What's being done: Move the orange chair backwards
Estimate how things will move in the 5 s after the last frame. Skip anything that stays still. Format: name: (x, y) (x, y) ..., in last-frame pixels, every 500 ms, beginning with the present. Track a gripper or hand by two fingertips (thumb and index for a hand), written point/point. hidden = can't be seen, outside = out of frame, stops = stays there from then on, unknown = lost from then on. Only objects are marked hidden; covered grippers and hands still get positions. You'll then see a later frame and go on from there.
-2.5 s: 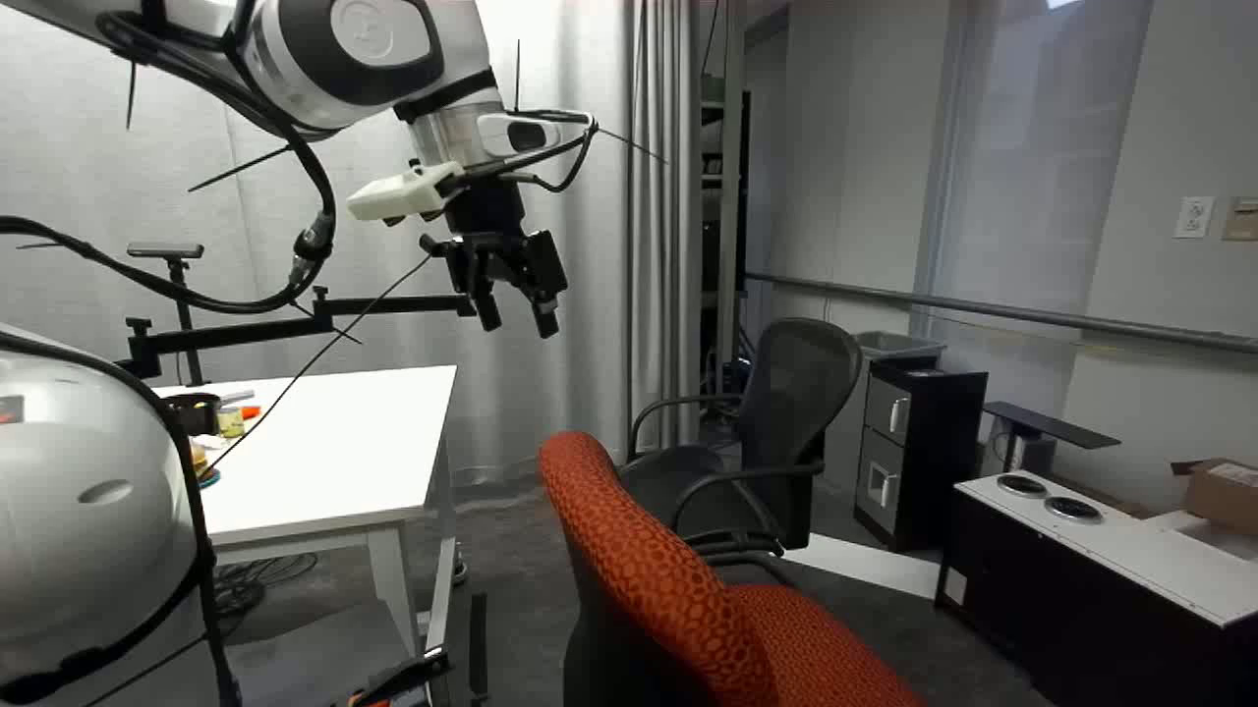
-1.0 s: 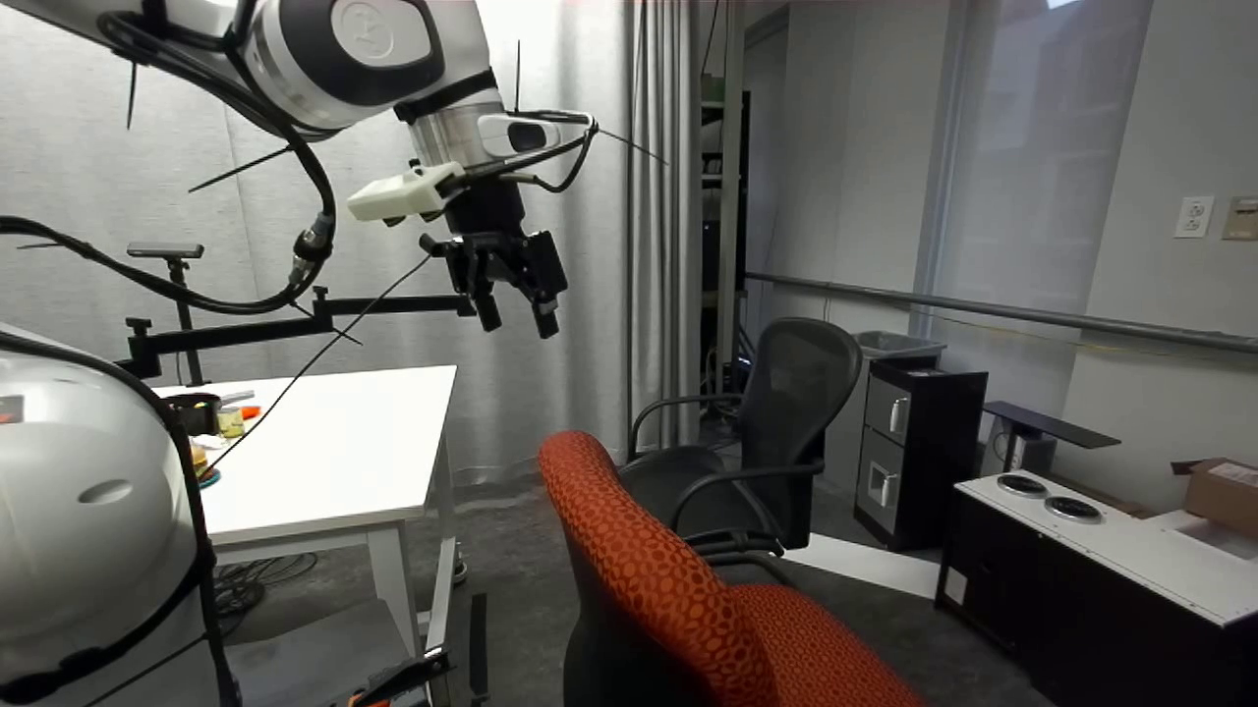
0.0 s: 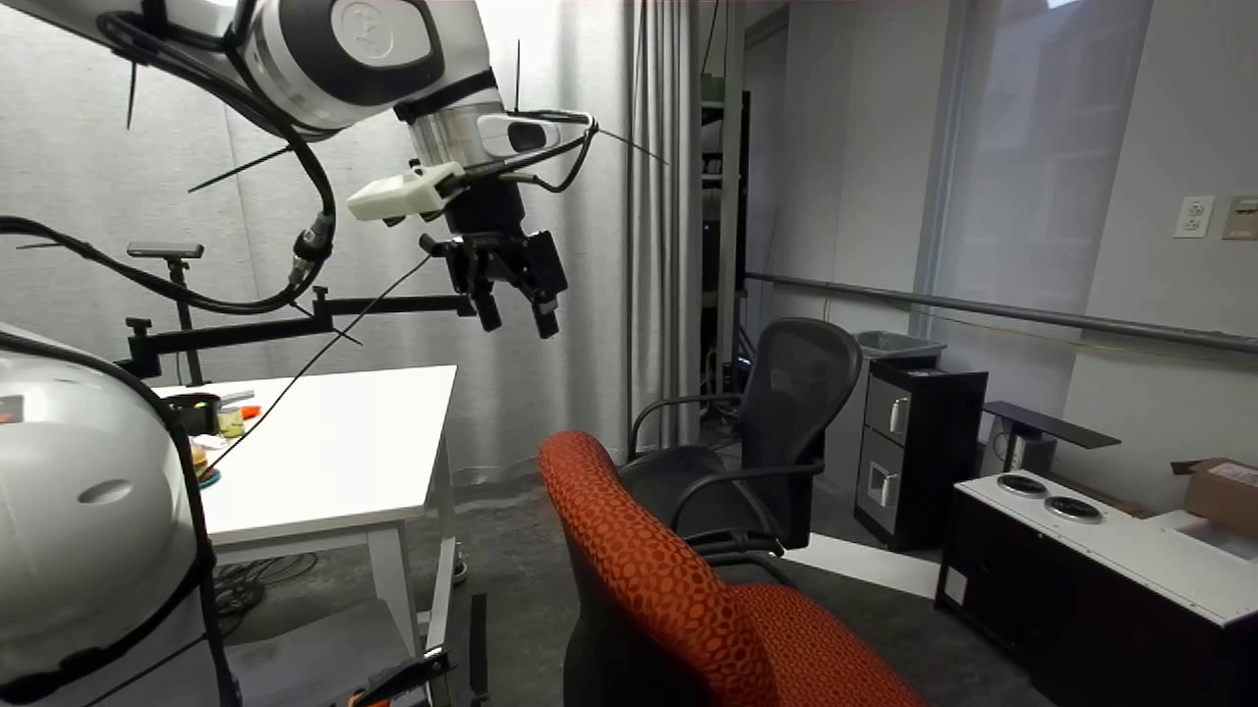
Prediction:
gripper: (550, 333)/(498, 328) (550, 333)/(498, 328) (550, 350)/(498, 346) (526, 386)/(477, 382) (505, 418)/(459, 411) (518, 457)/(471, 446) (528, 500)/(496, 490) (537, 518)/(490, 501) (566, 567)/(515, 543) (585, 611)/(530, 583) (611, 611)/(547, 592)

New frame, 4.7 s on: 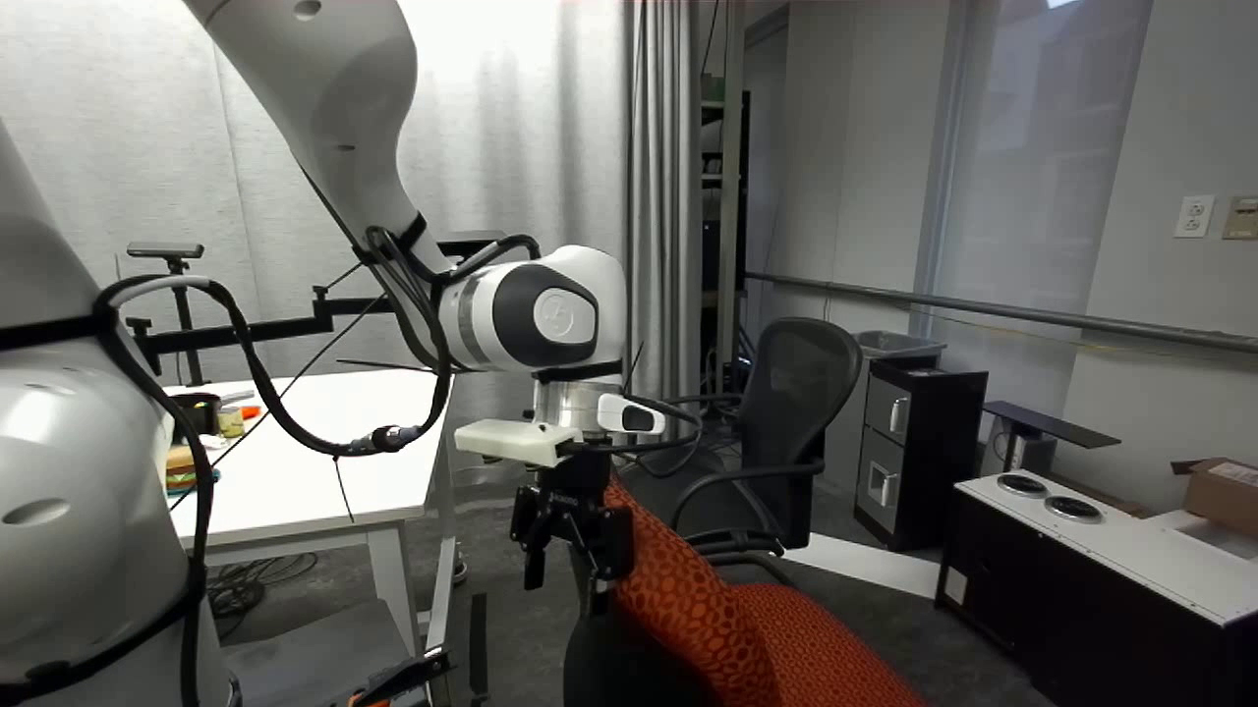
orange chair: (694, 609) (696, 613) (698, 614) (699, 615) (707, 613) (720, 607) (733, 602) (744, 600) stops
gripper: (598, 612)/(538, 588) (624, 611)/(557, 595) (631, 612)/(563, 595) (637, 610)/(569, 593) (700, 619)/(624, 610) (772, 577)/(691, 580) (808, 549)/(729, 555) (828, 542)/(748, 551) (833, 540)/(753, 551) (743, 568)/(673, 574) (668, 580)/(604, 585)

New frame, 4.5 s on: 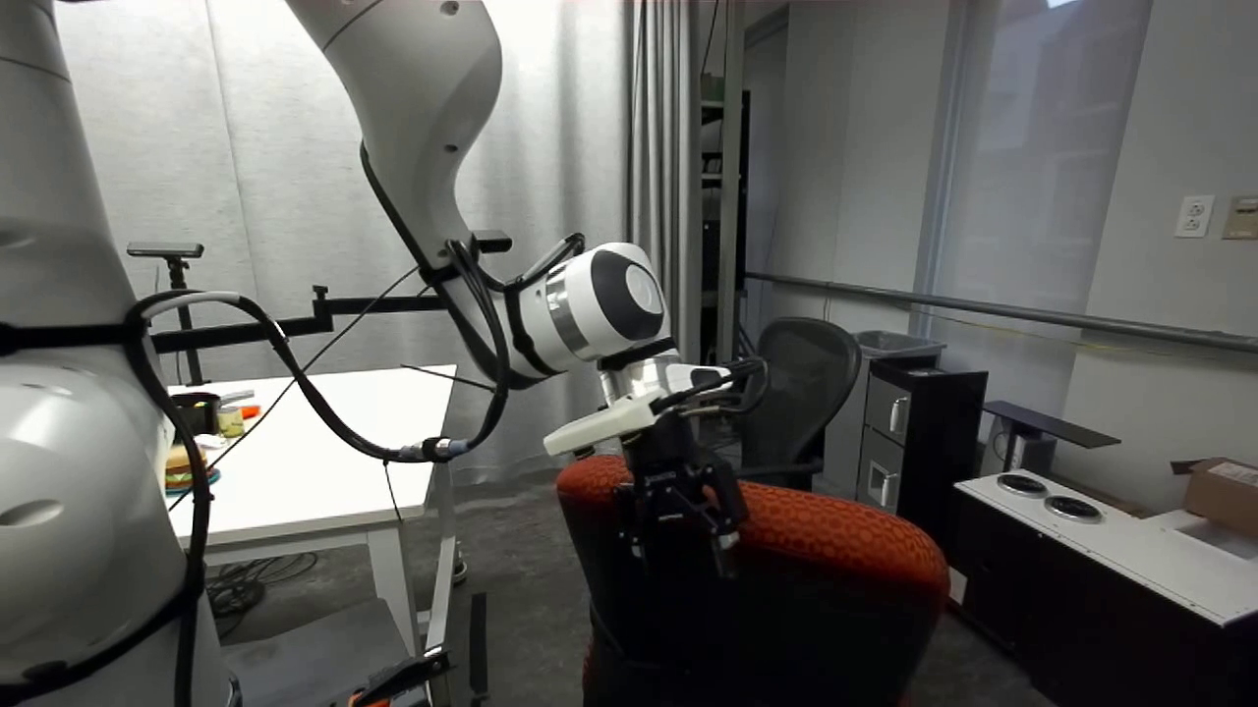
orange chair: (749, 599) (749, 599) (749, 599) (750, 599) (771, 597) (792, 595) (814, 593) (839, 591) (863, 591) stops
human hand: outside outside outside outside outside outside (193, 466)/(200, 437) (218, 445)/(228, 410) (226, 427)/(232, 393) (202, 417)/(208, 387) outside
gripper: (734, 570)/(665, 576) (667, 579)/(603, 584) (656, 576)/(594, 577) (643, 561)/(586, 554) (660, 547)/(603, 539) (714, 551)/(648, 550) (783, 549)/(711, 553) (832, 533)/(758, 548) (897, 480)/(827, 516) (905, 418)/(845, 457) (860, 424)/(804, 458)

